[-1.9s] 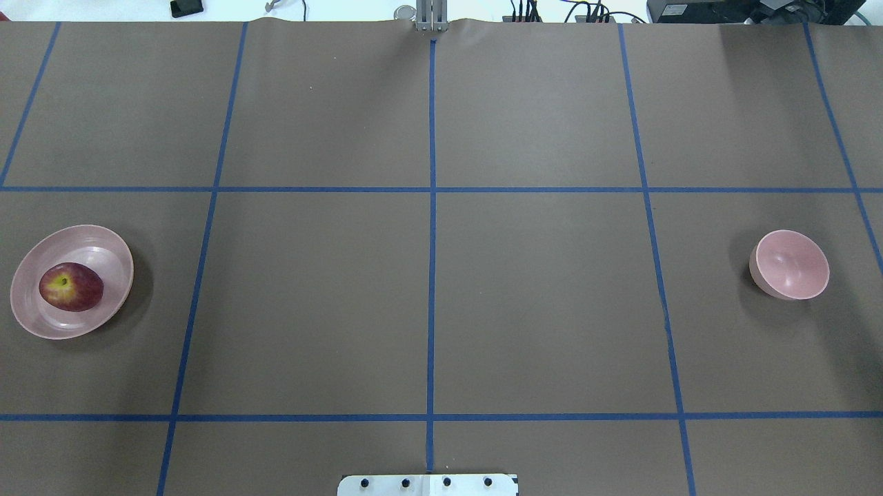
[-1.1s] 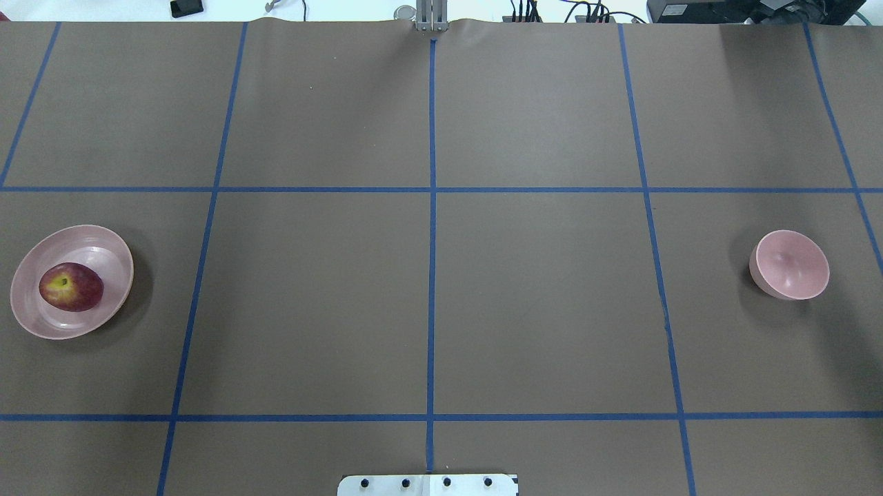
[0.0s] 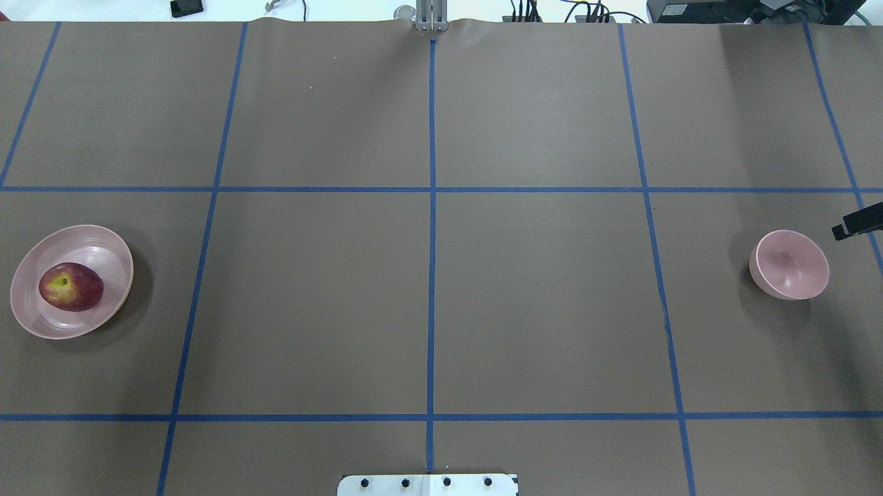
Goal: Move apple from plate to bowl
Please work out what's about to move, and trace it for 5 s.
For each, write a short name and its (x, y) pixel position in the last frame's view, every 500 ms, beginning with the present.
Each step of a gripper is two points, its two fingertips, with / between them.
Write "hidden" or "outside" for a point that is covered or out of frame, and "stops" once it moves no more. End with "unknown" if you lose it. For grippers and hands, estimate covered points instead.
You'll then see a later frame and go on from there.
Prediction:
small pink bowl: (789, 265) (789, 265) (790, 265) (784, 253) (694, 217) (548, 216) (452, 240) (437, 250) (429, 256) stops
robot's right gripper: (836, 233)/outside (806, 264)/(846, 259) (807, 268)/(829, 265) (810, 260)/(812, 260) (748, 210)/(750, 211) (568, 220)/(570, 221) (469, 259)/(472, 260) (465, 263)/(467, 264) (459, 264)/(461, 264) (453, 269)/(466, 272) (449, 225)/(499, 236)

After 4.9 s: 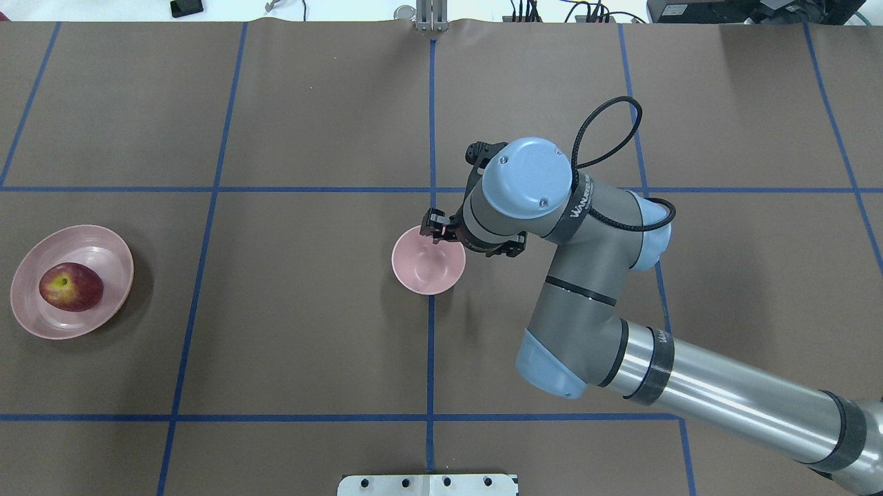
red apple: (70, 287) (70, 287) (70, 287) (70, 287) (70, 287) (70, 287) (70, 287) (70, 286) (72, 285) (123, 282) (234, 276)
robot's left gripper: outside outside outside outside/(12, 231) (18, 247)/(67, 266) (41, 268)/(86, 285) (47, 278)/(92, 295) (47, 281)/(92, 298) (61, 281)/(101, 295) (78, 281)/(116, 295) (163, 256)/(211, 264)
robot's right gripper: (439, 241)/(483, 251) (519, 173)/(575, 175) (721, 125)/(774, 112) outside outside outside stops

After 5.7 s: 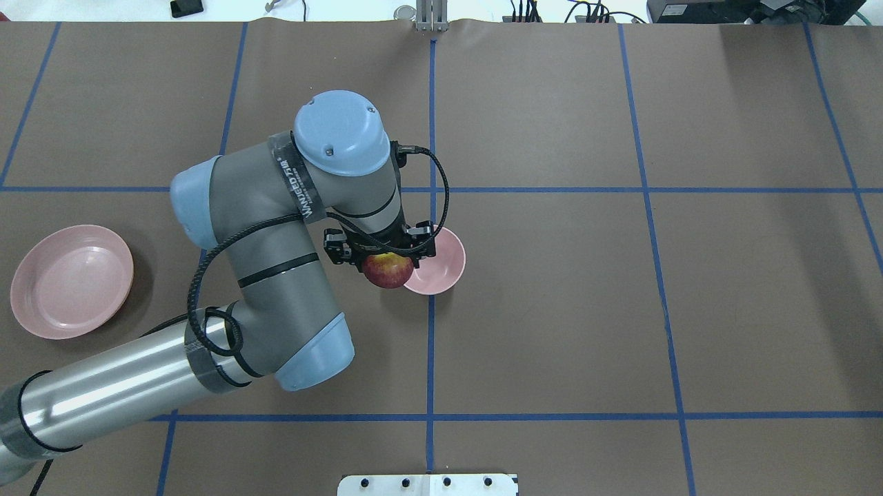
red apple: (388, 266) (410, 257) (429, 254) (430, 262) stops
robot's left gripper: (364, 266)/(414, 263) (389, 257)/(436, 253) (410, 255)/(454, 250) (410, 256)/(456, 252) (409, 256)/(461, 251) (380, 252)/(434, 249) (255, 231)/(312, 240) (26, 186)/(82, 208) outside outside outside

